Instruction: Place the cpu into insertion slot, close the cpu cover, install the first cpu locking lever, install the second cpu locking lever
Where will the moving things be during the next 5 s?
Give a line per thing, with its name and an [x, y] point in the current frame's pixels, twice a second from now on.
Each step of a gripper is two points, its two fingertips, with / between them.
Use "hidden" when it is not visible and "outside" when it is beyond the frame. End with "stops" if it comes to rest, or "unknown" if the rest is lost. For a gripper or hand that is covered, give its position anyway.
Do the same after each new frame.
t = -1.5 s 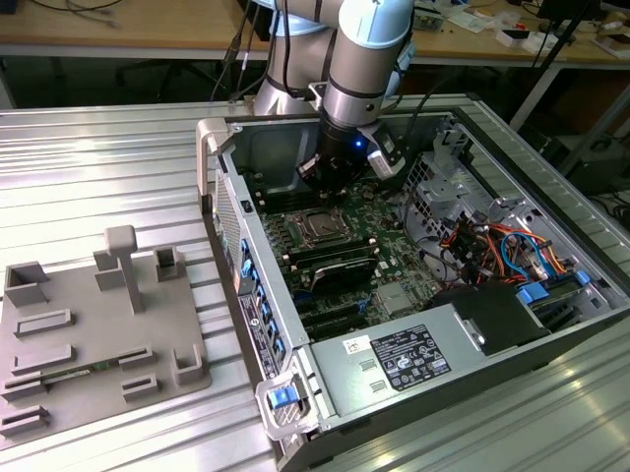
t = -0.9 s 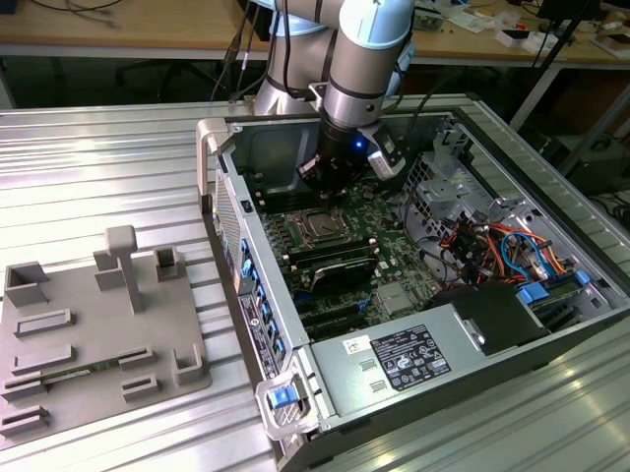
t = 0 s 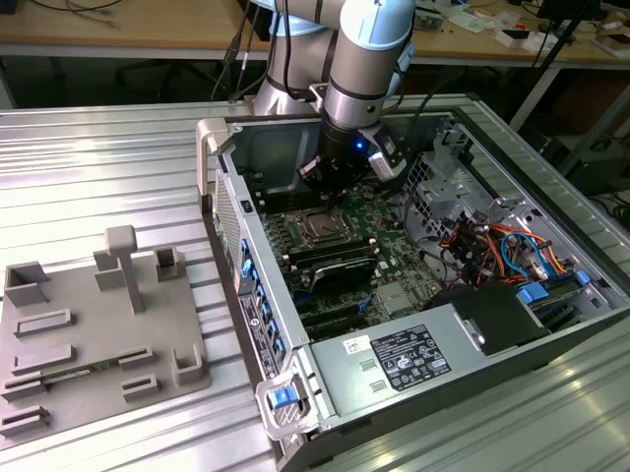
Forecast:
gripper: [330, 202]/[330, 202] [330, 202]/[330, 202] [330, 202]/[330, 202] [332, 202]/[332, 202] [334, 202]/[334, 202] [335, 199]/[335, 199] [337, 202]/[337, 202] [340, 208]/[340, 208] [344, 210]/[343, 210] [347, 213]/[346, 213] [349, 215]/[349, 215]

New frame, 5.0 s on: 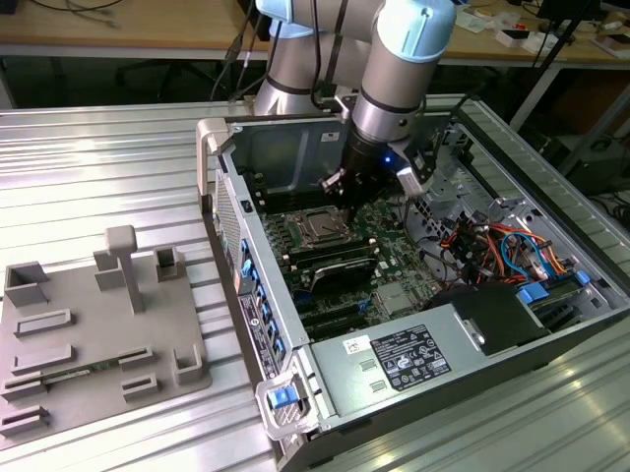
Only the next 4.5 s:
gripper: [349, 215]/[349, 215] [352, 221]/[352, 221] [356, 226]/[355, 226] [349, 230]/[349, 230] [346, 231]/[346, 231] [337, 233]/[337, 233] stops

